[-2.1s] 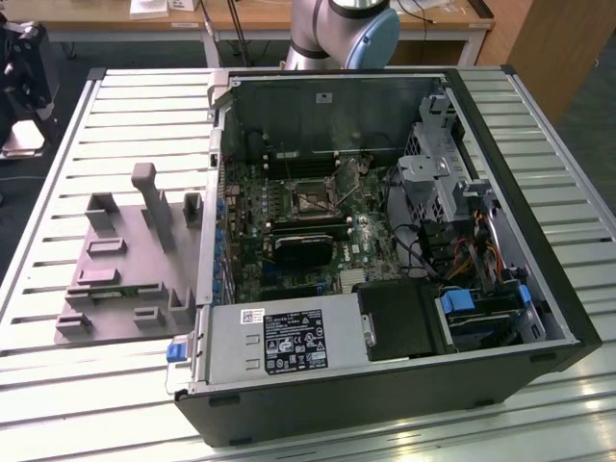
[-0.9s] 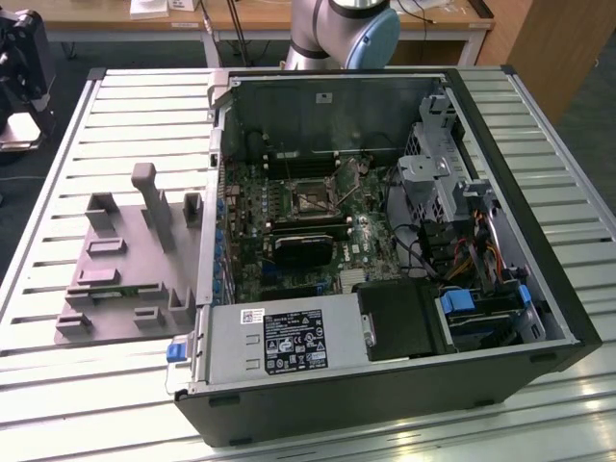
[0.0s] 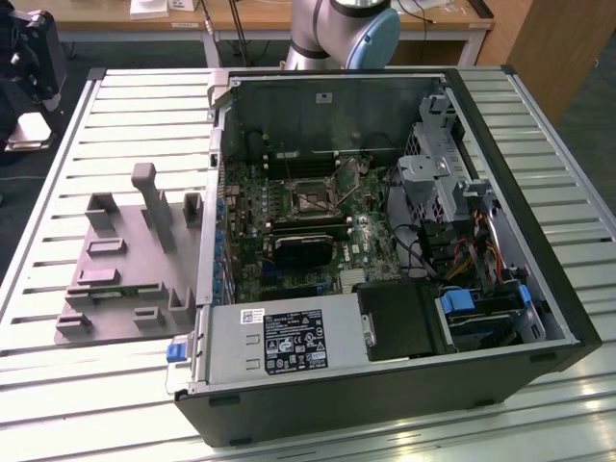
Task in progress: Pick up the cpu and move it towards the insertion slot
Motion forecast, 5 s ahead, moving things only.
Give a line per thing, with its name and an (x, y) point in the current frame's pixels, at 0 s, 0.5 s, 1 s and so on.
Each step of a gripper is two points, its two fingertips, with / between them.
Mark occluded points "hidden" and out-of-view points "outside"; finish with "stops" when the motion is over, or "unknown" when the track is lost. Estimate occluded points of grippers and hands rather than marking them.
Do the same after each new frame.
square silver CPU: (30, 132) (35, 131) (40, 131) (45, 131) (49, 131) (55, 130) (62, 130) (71, 129) (82, 129) (94, 128) (106, 128)
black robot gripper: (5, 140)/(58, 133) (10, 140)/(64, 133) (16, 139)/(69, 133) (21, 139)/(73, 133) (25, 139)/(77, 132) (31, 138)/(82, 132) (39, 138)/(88, 132) (49, 137)/(97, 131) (60, 136)/(108, 131) (72, 135)/(119, 130) (84, 135)/(131, 130)

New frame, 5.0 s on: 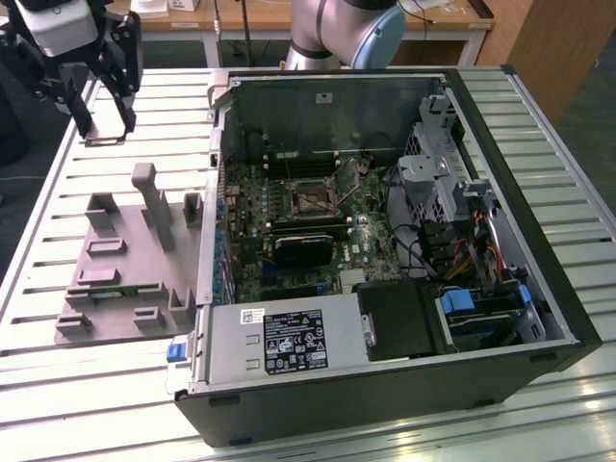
square silver CPU: (106, 128) (122, 127) (140, 126) (159, 125) (178, 125) (197, 124) (215, 123) (233, 122) (251, 122) (269, 121) (286, 120)
black robot gripper: (84, 135)/(131, 130) (101, 134)/(147, 130) (118, 134)/(164, 129) (138, 133)/(182, 128) (157, 133)/(200, 128) (175, 131)/(218, 127) (194, 131)/(236, 127) (213, 130)/(254, 126) (231, 129)/(272, 125) (249, 128)/(289, 125) (266, 127)/(307, 124)

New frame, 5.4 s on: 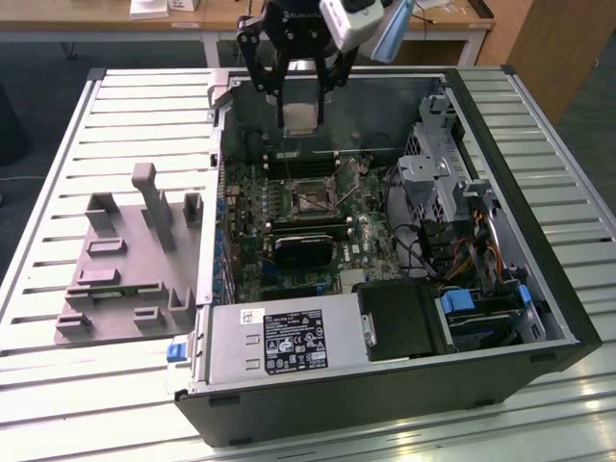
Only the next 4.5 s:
square silver CPU: (300, 119) (317, 119) (333, 118) (342, 116) (341, 111) (340, 107) (339, 103) (338, 98) (336, 96) (334, 93)
black robot gripper: (280, 126)/(321, 123) (296, 126)/(336, 122) (313, 125)/(352, 122) (322, 123)/(361, 120) (322, 119)/(360, 115) (321, 114)/(359, 111) (321, 110)/(358, 106) (321, 105)/(357, 102) (319, 102)/(355, 99) (317, 100)/(353, 97)

